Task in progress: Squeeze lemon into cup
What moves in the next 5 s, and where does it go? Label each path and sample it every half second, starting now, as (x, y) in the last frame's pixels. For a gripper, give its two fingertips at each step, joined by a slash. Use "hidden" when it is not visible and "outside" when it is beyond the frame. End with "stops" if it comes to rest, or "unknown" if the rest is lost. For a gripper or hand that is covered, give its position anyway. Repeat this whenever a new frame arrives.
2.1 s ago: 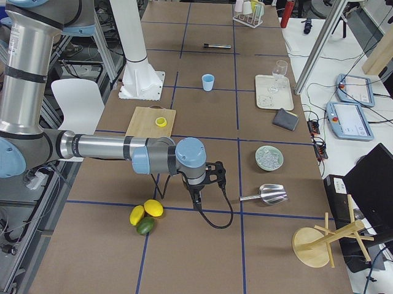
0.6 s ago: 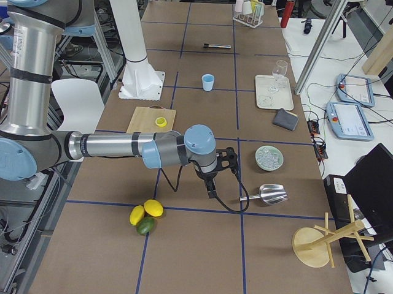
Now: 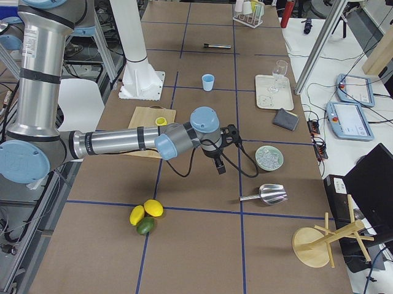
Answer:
yellow lemon half: (161, 122) (161, 122) (161, 122) (161, 122) (161, 122) (161, 122) (161, 122) (162, 120) (163, 118) (165, 115) (171, 111)
robot's right gripper: (213, 152)/(220, 170) (203, 122)/(207, 137) (183, 111)/(183, 124) (170, 113)/(169, 125) (164, 115)/(163, 127) (163, 117)/(162, 128) (162, 118)/(161, 129) (162, 119)/(161, 127) (163, 117)/(162, 125) (165, 112)/(164, 120) (170, 108)/(169, 116)

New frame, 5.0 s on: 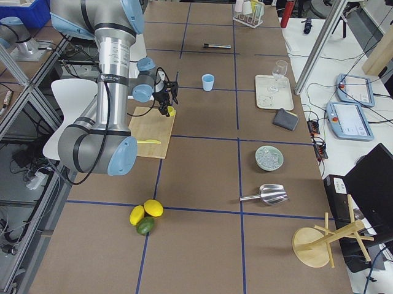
yellow lemon half: (170, 111) (183, 94) (197, 78) (207, 74) (212, 72) hidden hidden hidden hidden hidden hidden
robot's right gripper: (170, 108)/(169, 116) (179, 92)/(178, 100) (198, 76)/(196, 82) (212, 70)/(210, 75) (211, 72)/(210, 77) (210, 73)/(209, 78) (209, 73)/(208, 80) (209, 70)/(207, 78) (216, 74)/(217, 82) (235, 88)/(238, 98) (239, 115)/(245, 128)

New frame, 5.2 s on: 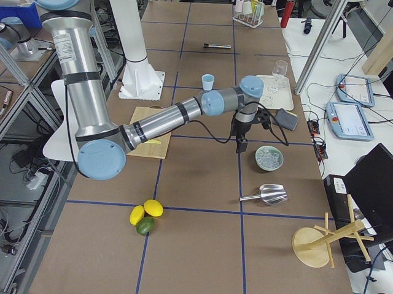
steel muddler with black tip: (217, 46) (217, 46) (217, 46) (217, 46) (217, 46) (217, 46) (221, 43) (226, 39) (231, 34) (232, 32) (232, 30)
robot's left gripper: (240, 1)/(234, 6) (234, 18)/(230, 22) (229, 31)/(227, 35) (227, 42)/(226, 47) (226, 45)/(224, 49) (225, 46)/(224, 50) (224, 49)/(223, 50) (226, 47)/(225, 49) (239, 38)/(236, 40) (245, 31)/(242, 33) (243, 26)/(239, 27)
robot's right gripper: (234, 135)/(238, 151) (216, 174)/(219, 194) (211, 181)/(213, 202) (210, 182)/(213, 203) (210, 182)/(213, 203) (210, 182)/(212, 203) (210, 183)/(212, 204) (211, 182)/(213, 203) (210, 183)/(212, 204) stops

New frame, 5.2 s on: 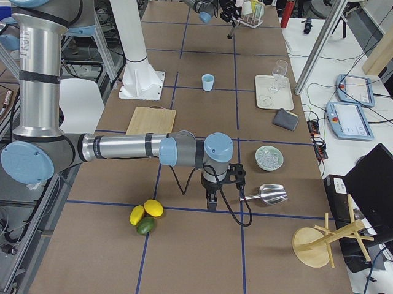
steel muddler with black tip: (233, 29) (221, 43) (214, 55) (213, 63) (212, 67) (210, 71) (214, 61) (219, 52) (227, 56) (230, 53) (227, 47)
robot's left gripper: (237, 26)/(233, 28) (225, 37)/(220, 38) (217, 49)/(212, 50) (217, 57)/(213, 57) (216, 63)/(212, 64) (214, 65)/(210, 66) (217, 55)/(213, 56) (224, 45)/(220, 46) (234, 52)/(231, 53) (239, 55)/(237, 56) (237, 45)/(236, 47)

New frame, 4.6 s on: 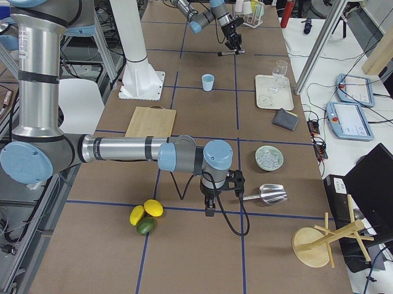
steel muddler with black tip: (231, 53) (226, 47) (221, 41) (219, 40) (217, 42) stops
robot's left gripper: (239, 54)/(237, 55) (237, 44)/(236, 46) (229, 40)/(228, 43) (225, 41)/(225, 43) (224, 42)/(224, 45) (223, 46)/(223, 49) (224, 41)/(223, 50) (238, 18)/(235, 26) outside/(231, 2) outside outside

